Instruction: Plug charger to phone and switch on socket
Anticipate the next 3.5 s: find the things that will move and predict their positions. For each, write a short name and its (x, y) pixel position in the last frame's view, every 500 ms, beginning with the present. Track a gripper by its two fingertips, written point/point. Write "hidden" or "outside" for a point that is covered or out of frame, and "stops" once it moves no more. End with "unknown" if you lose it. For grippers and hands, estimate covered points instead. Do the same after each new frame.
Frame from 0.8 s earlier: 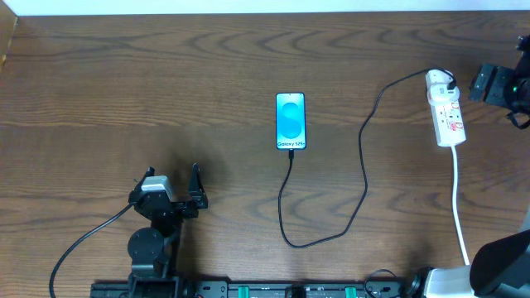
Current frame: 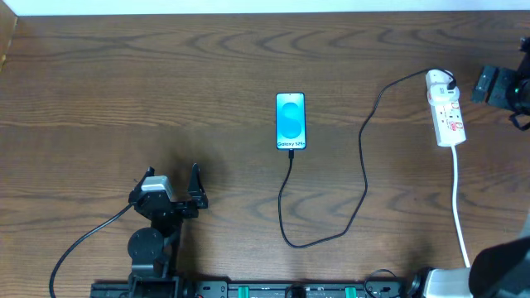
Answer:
robot's right gripper: (480, 82)/outside (466, 68)/(523, 74) (420, 146)/(469, 148) (400, 162)/(445, 161) (397, 164)/(444, 166) stops

